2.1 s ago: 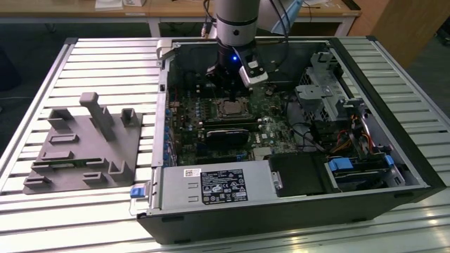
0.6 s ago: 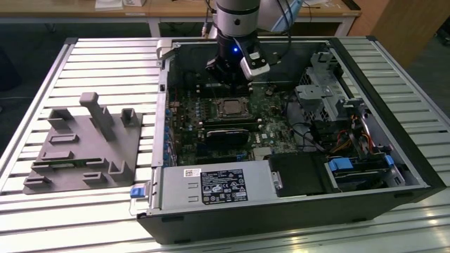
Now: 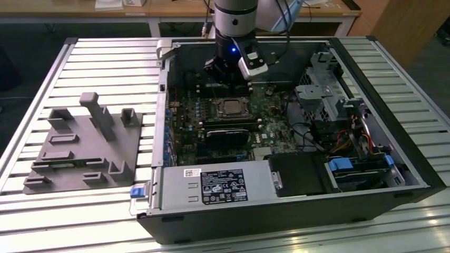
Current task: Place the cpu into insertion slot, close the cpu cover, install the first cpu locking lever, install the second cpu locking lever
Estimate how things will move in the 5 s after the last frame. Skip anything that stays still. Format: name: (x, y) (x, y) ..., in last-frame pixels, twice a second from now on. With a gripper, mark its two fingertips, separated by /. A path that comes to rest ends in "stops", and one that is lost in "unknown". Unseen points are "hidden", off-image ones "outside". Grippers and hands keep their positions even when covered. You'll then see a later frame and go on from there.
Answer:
gripper: (233, 98)/(232, 98) (229, 98)/(228, 98) (225, 98)/(224, 98) (221, 98)/(220, 98) (217, 99)/(216, 99) (211, 99)/(211, 99) (208, 99)/(207, 99) (206, 96)/(206, 96) (205, 91)/(205, 91) (205, 86)/(205, 86) (205, 86)/(205, 86)

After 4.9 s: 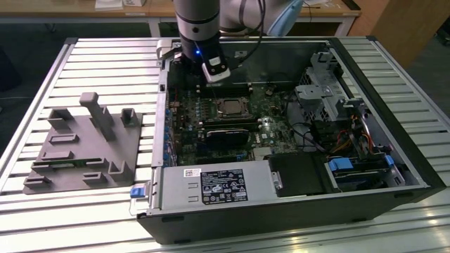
first metal cpu locking lever: (213, 90) (217, 91) (220, 91) (224, 92) (227, 93) stops
gripper: (205, 86)/(205, 86) (207, 86)/(206, 86) (210, 86)/(210, 86) (213, 86)/(213, 86) (219, 86)/(219, 86) (222, 85)/(222, 85) (223, 86)/(223, 86) (227, 87)/(226, 87) (228, 89)/(228, 89) (229, 91)/(229, 91) (231, 92)/(231, 92)

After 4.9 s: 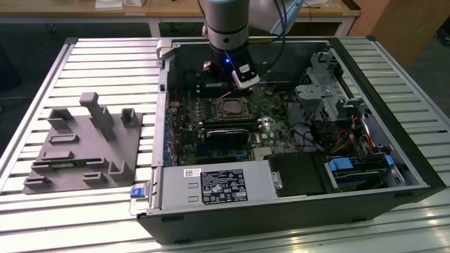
second metal cpu locking lever: (248, 107) (248, 107) (248, 107) (248, 107) (238, 109) (233, 110) stops

